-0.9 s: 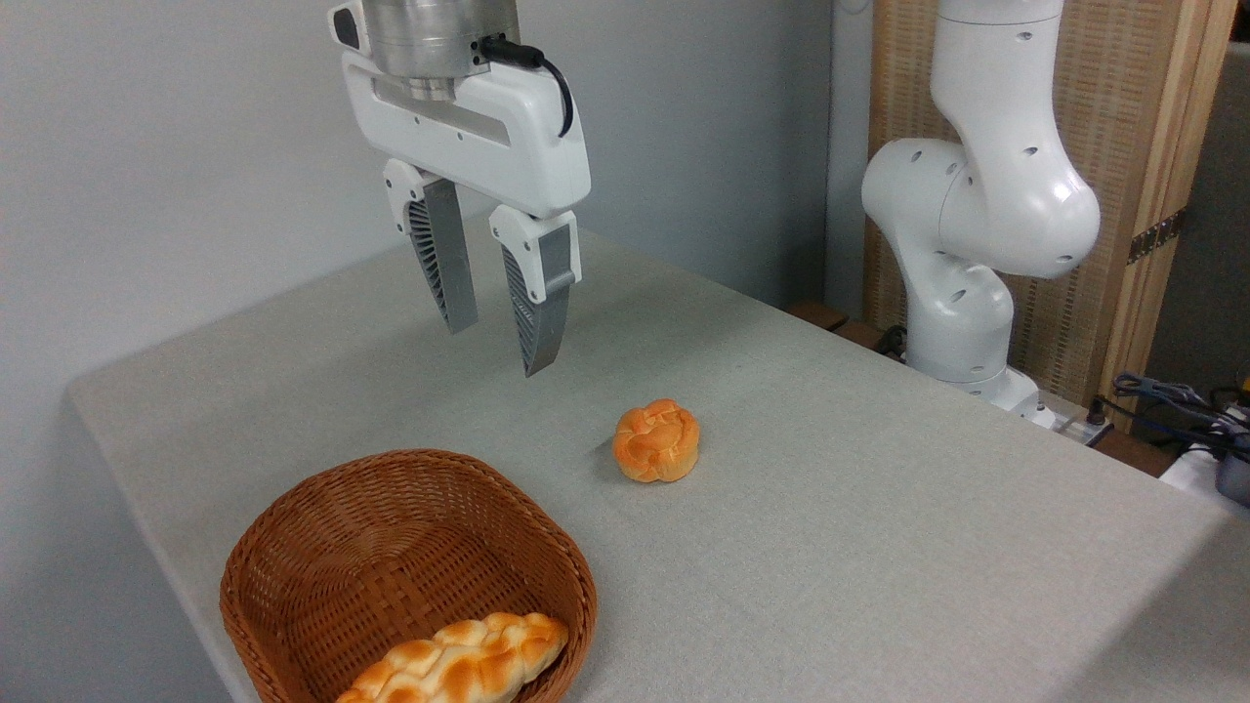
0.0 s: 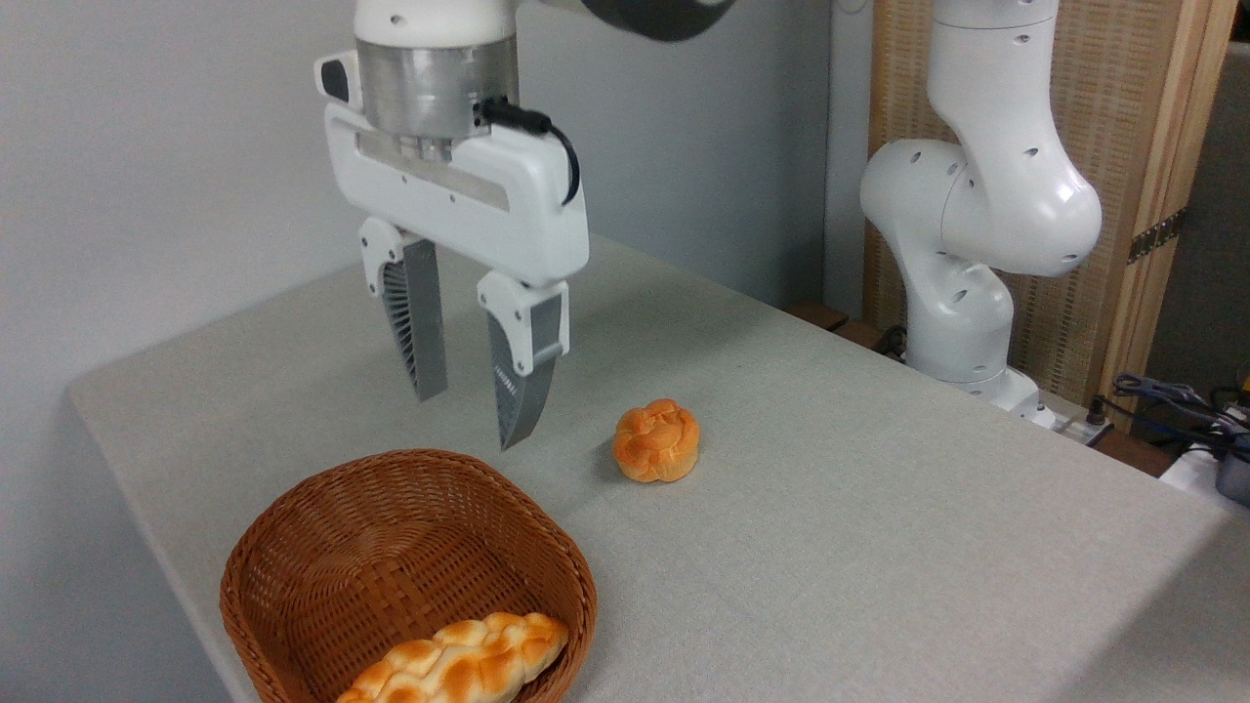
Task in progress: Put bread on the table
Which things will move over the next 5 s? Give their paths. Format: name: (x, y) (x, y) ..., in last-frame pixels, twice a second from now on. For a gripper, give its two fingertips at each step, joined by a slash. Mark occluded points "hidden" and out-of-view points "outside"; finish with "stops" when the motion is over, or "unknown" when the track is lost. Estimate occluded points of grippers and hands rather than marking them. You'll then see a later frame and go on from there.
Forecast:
long braided bread: (447, 670) (447, 670) (447, 670) (428, 652) (434, 672) (434, 672) (415, 640) (402, 545) (637, 457) (687, 476) (739, 484)
robot gripper: (432, 396)/(512, 445) (445, 541)/(520, 592) (463, 623)/(531, 678) (467, 635)/(525, 681) (478, 650)/(516, 678) (481, 652)/(512, 676) (455, 603)/(484, 623) (441, 500)/(467, 514) (658, 416)/(687, 428) (707, 441)/(734, 453) (675, 415)/(742, 460)

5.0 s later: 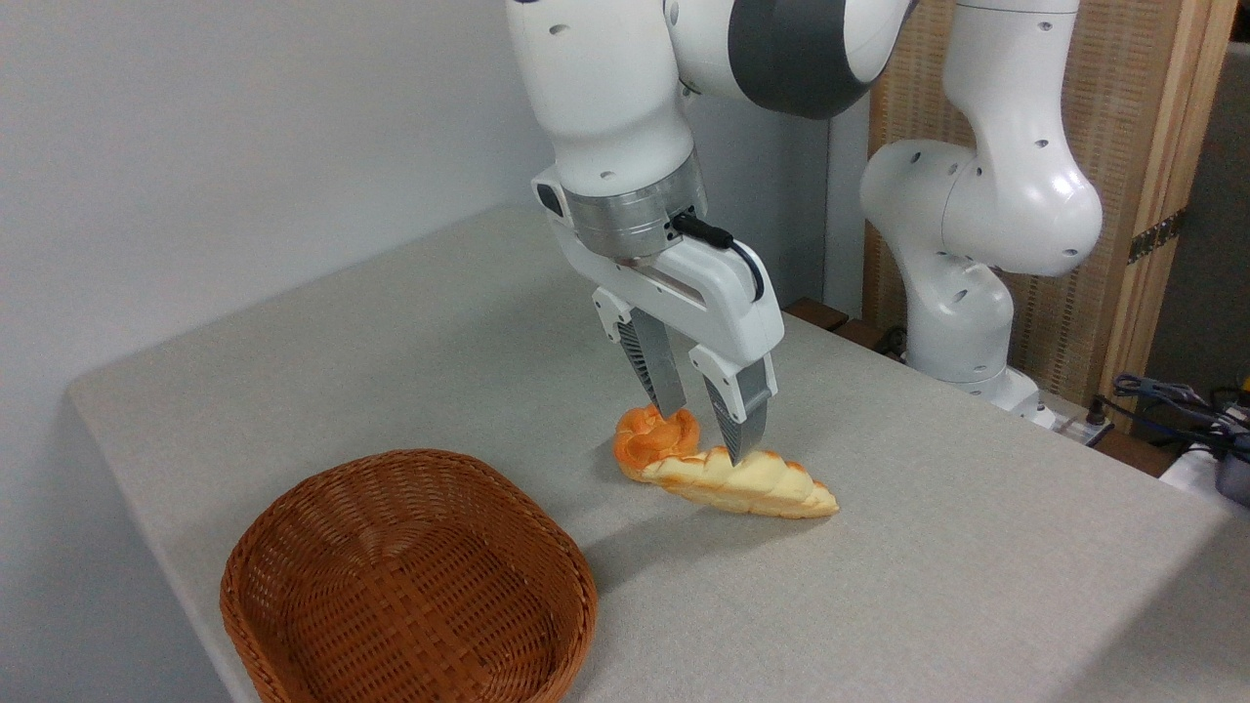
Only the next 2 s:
long braided bread: (744, 484) (742, 522) (740, 541) stops
robot gripper: (672, 412)/(742, 461) (590, 346)/(660, 393) (508, 310)/(577, 356) (489, 321)/(565, 366) (492, 330)/(568, 373)

